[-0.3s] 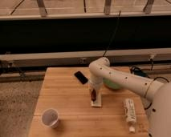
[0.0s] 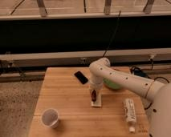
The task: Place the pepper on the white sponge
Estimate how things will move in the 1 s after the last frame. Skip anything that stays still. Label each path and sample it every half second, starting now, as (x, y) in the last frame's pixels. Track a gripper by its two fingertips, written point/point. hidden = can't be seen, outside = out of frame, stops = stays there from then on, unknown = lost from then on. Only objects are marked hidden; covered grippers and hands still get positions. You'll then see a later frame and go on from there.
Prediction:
robot's right gripper: (93, 94)/(92, 93) (94, 94)/(93, 94) (98, 96)/(89, 94)

